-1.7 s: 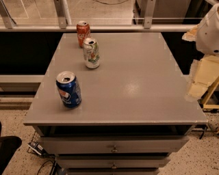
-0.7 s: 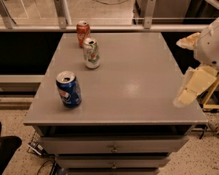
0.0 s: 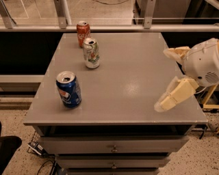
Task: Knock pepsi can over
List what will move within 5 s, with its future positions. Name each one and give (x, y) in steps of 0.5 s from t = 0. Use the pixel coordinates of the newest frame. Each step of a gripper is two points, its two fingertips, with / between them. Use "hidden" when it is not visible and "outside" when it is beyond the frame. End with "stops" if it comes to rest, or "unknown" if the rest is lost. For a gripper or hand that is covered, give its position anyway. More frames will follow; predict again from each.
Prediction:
robot gripper with yellow fingers: (157, 108)/(165, 52) (140, 111)/(151, 56) (127, 113)/(140, 60) (115, 115)/(132, 63) (104, 117)/(124, 65) (90, 119)/(111, 68) (76, 121)/(99, 71) (69, 119)/(92, 71) (64, 115)/(85, 71) (60, 110)/(78, 73) (59, 105)/(74, 75)

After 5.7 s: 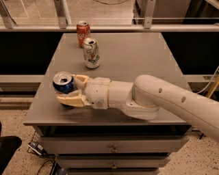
blue Pepsi can: (66, 90) (67, 86) (70, 81) (71, 80) (68, 85) (69, 90) (73, 93) (75, 95) (75, 95) stops
robot gripper with yellow fingers: (59, 98)/(68, 77) (60, 94)/(69, 73) (63, 90)/(70, 68) (65, 90)/(69, 67) (65, 96)/(65, 74) (68, 103)/(64, 80) (73, 106)/(69, 84) (75, 108)/(71, 87) (75, 108)/(71, 87) (77, 112)/(71, 83) (81, 121)/(69, 71)

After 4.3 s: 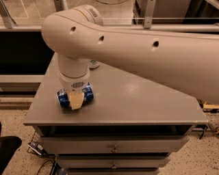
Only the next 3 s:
robot gripper with yellow fingers: (75, 109)/(72, 87) (79, 118)/(70, 75) (81, 121)/(69, 71) (90, 112)/(74, 61) (103, 101)/(93, 50) (117, 88)/(119, 40) (131, 76)/(145, 30)

